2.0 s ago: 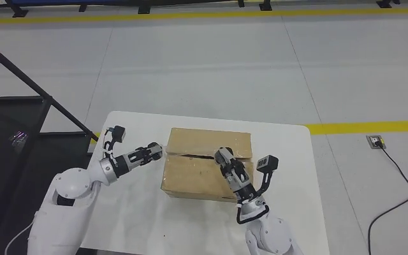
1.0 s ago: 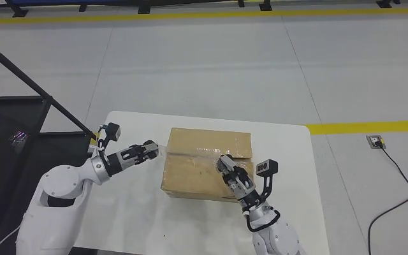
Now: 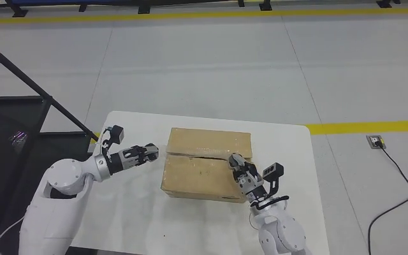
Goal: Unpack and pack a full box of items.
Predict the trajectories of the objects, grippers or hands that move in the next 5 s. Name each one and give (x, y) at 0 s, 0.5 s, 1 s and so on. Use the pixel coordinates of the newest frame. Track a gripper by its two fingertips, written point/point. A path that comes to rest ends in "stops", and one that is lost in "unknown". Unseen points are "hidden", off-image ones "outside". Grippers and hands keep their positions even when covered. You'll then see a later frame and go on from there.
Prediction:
clear tape strip: (194, 153) (194, 153) (195, 156) (197, 156) (198, 157) (199, 158) stops
robot's left gripper: (159, 148)/(159, 148) (157, 150)/(157, 150) (153, 158)/(156, 143) (149, 147)/(146, 131) (170, 151)/(169, 138) (174, 149)/(174, 134) (176, 151)/(177, 136) (176, 152)/(177, 137) (177, 153)/(177, 138) (182, 152)/(184, 138) (190, 155)/(195, 140)
robot's right gripper: (233, 153)/(233, 153) (233, 155)/(233, 155) (234, 155)/(234, 155) (236, 152)/(236, 152) (236, 152)/(236, 152) (236, 153)/(236, 153) (249, 144)/(229, 166) (264, 139)/(236, 159) (258, 138)/(235, 156) (257, 137)/(235, 155) (254, 137)/(234, 152)

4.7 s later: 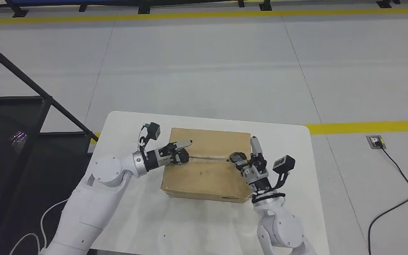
robot's left gripper: (186, 154)/(190, 140) (191, 156)/(197, 141) (192, 158)/(198, 143) (193, 155)/(198, 140) (183, 143)/(180, 130) (157, 140)/(143, 128) (159, 141)/(146, 129) (158, 142)/(145, 130) (167, 152)/(161, 139) (165, 155)/(160, 140) (163, 158)/(158, 141)
robot's right gripper: (255, 137)/(234, 154) (253, 137)/(235, 152) (254, 138)/(241, 152) (290, 133)/(258, 140) (217, 131)/(208, 151) (196, 153)/(196, 153) (213, 156)/(213, 156) (233, 153)/(233, 154) (245, 153)/(244, 153) (235, 158)/(235, 158) (235, 160)/(235, 160)

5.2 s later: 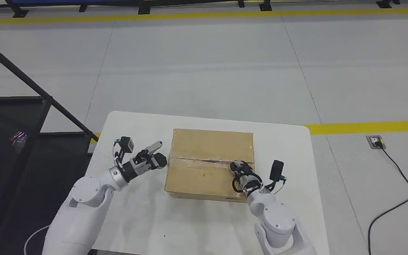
robot's left gripper: (164, 158)/(160, 142) (166, 156)/(162, 141) (170, 160)/(166, 143) (172, 160)/(168, 144) (173, 160)/(169, 144) (172, 159)/(166, 143) (172, 159)/(165, 143) (171, 158)/(165, 142) (170, 157)/(163, 140) (168, 154)/(160, 139) (155, 144)/(143, 133)
robot's right gripper: (235, 161)/(235, 161) (234, 161)/(234, 162) (231, 161)/(231, 161) (219, 160)/(219, 161) (199, 155)/(199, 155) (194, 146)/(194, 146) (191, 156)/(191, 157) (211, 158)/(211, 159) (230, 159)/(230, 159) (252, 161)/(252, 161) (268, 149)/(270, 160)

